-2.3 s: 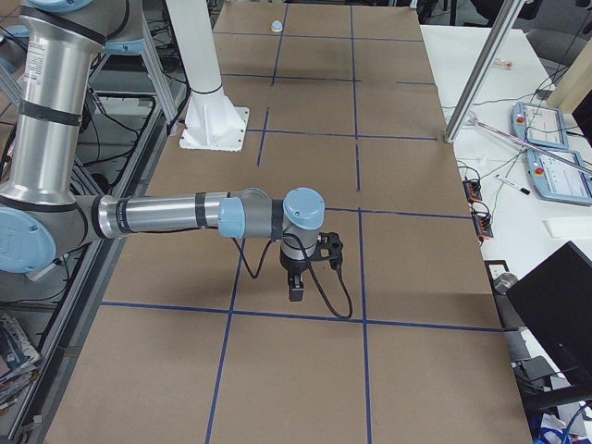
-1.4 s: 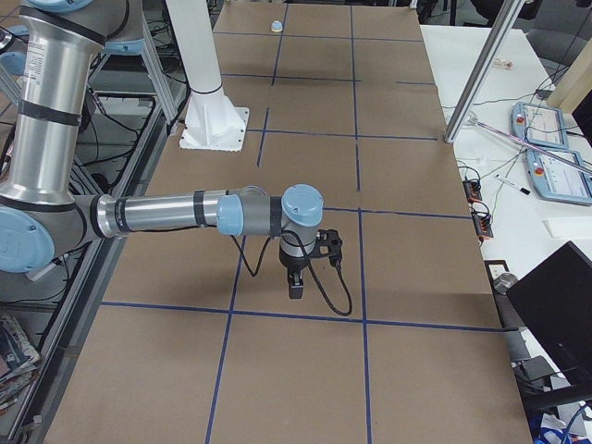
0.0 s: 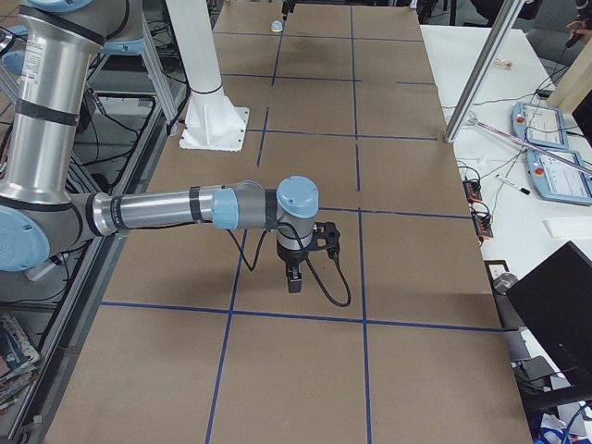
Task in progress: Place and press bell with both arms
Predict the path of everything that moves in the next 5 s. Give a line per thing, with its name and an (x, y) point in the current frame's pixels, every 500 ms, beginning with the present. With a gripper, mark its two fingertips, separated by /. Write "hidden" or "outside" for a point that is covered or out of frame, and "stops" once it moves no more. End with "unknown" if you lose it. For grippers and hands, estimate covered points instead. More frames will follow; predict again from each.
small blue and white bell: (277, 26) (277, 26) (277, 26) (277, 26) (288, 30) (301, 36) (312, 56) (322, 79) (332, 98) (344, 114) (356, 129)
robot's left gripper: (291, 14)/(285, 20) (283, 21)/(276, 27) (278, 23)/(272, 29) (277, 25)/(271, 30) (282, 28)/(277, 32) (296, 32)/(293, 37) (309, 52)/(308, 56) (318, 79)/(318, 86) (337, 107)/(339, 115) (350, 126)/(354, 135) (351, 127)/(355, 136)

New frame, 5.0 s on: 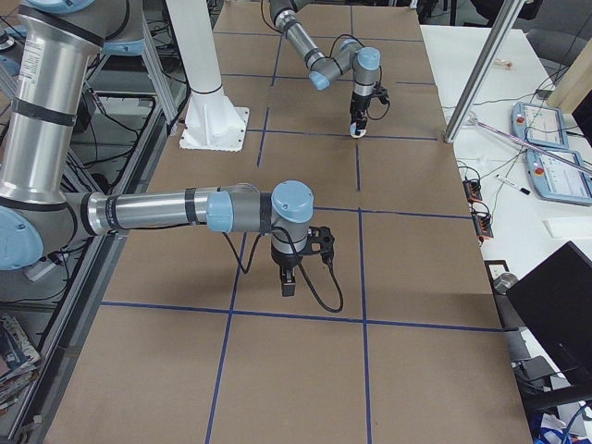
robot's left gripper: (351, 127)/(355, 136) (349, 123)/(355, 135) (356, 105)/(362, 117) (346, 69)/(347, 80) (336, 26)/(331, 36) outside/(325, 0) outside stops
robot's right gripper: (284, 262)/(286, 291) (284, 261)/(287, 291) (287, 258)/(291, 287) (301, 245)/(307, 274) (325, 202)/(333, 227) (337, 156)/(344, 177) (341, 129)/(347, 147) (350, 121)/(351, 128) (357, 124)/(357, 124) stops

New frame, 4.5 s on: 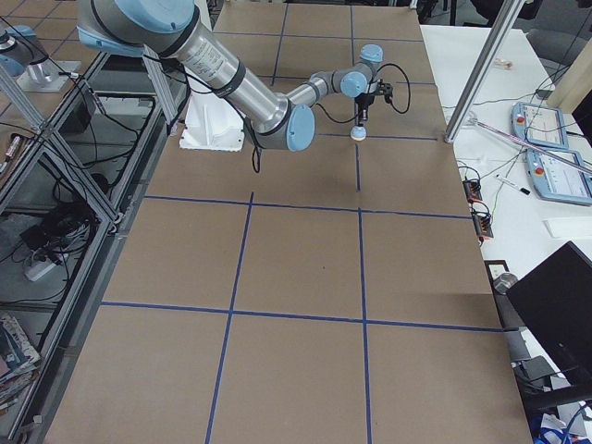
robot's right gripper: (360, 126)/(360, 126) (359, 128)/(359, 128) (363, 114)/(363, 114) (371, 117)/(372, 122) (375, 144)/(382, 162) (358, 192)/(369, 214) (321, 249)/(328, 277) (293, 275)/(295, 306) (289, 277)/(291, 309) stops

